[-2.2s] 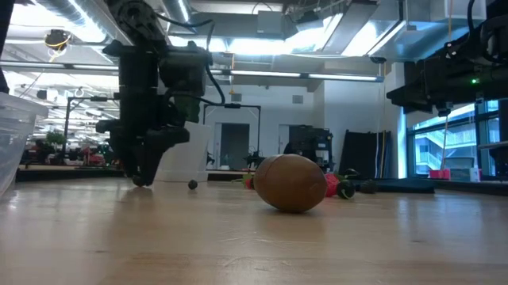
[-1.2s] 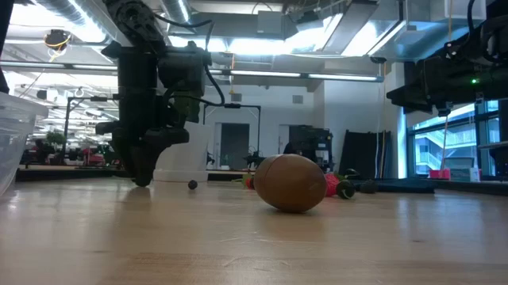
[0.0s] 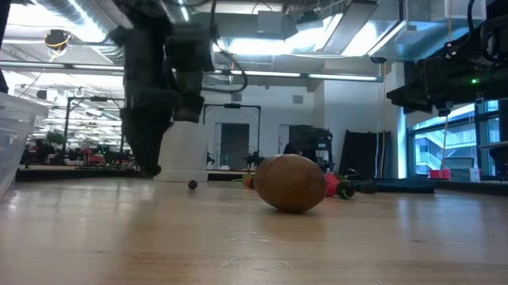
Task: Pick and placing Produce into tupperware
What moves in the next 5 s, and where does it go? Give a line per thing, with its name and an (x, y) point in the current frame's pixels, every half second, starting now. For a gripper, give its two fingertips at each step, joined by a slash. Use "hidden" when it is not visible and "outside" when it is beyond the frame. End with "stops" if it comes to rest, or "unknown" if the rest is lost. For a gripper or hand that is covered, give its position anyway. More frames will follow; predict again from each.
dark cherry: (152, 169) (110, 108) (38, 150) (99, 173) (136, 183) (124, 184) stops
robot's left gripper: (150, 174)/(152, 173) (107, 117)/(107, 112) outside outside outside (49, 90)/(33, 67) (110, 110)/(115, 102) (135, 143)/(137, 140) (124, 168)/(112, 167) (133, 174)/(117, 176) (133, 174)/(117, 175)

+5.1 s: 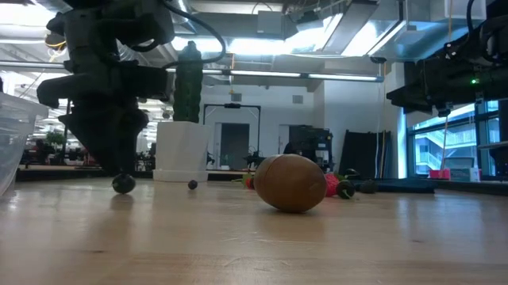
robot's left gripper: (133, 174)/(117, 175) (132, 174)/(118, 175) (130, 174)/(117, 175) (126, 175)/(114, 175) (119, 191)/(109, 195) (118, 192)/(109, 196) (118, 192)/(110, 196) (117, 193)/(111, 196) (116, 193)/(112, 195) stops

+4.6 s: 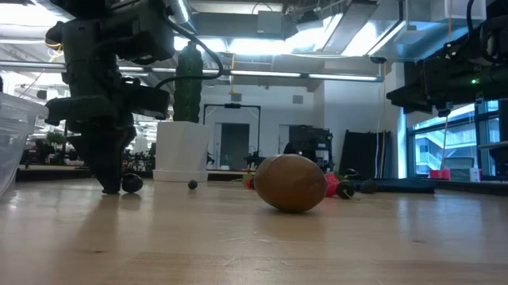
dark cherry: (132, 183) (131, 183) (131, 183) (125, 142) (48, 64) hidden hidden hidden hidden hidden hidden
robot's left gripper: (115, 194)/(113, 195) (116, 194)/(115, 194) (116, 194)/(116, 194) (109, 147)/(109, 147) (10, 65)/(10, 64) outside outside outside outside outside (116, 81)/(104, 72)

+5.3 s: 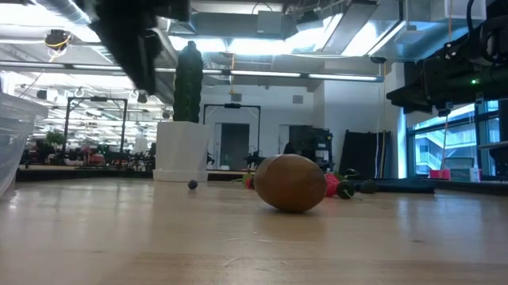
robot's left gripper: (155, 95)/(146, 90) (222, 89)/(219, 87) (226, 112)/(223, 103) (207, 128)/(205, 120) (210, 147)/(209, 142) (207, 171)/(208, 169) (202, 185)/(203, 186) (196, 193)/(197, 196) (194, 196)/(193, 200) (192, 198)/(192, 201) (190, 199)/(190, 203)

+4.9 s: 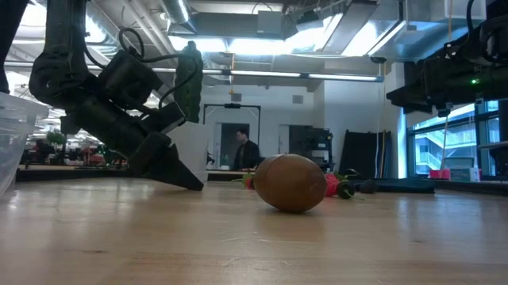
robot's left gripper: (190, 199)/(190, 203) (188, 200)/(188, 204) (188, 200)/(188, 203) (187, 200)/(188, 202) (188, 199)/(188, 200) (195, 136)/(192, 133) outside outside outside outside outside

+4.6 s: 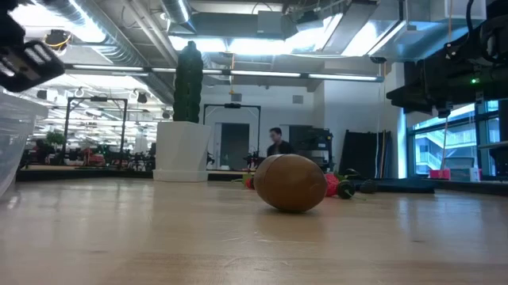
robot's left gripper: outside outside outside outside (147, 107)/(120, 89) (204, 108)/(181, 97) (212, 115)/(188, 104) (248, 92)/(213, 73) (299, 101)/(260, 93) (312, 156)/(271, 162) (313, 185)/(272, 199)

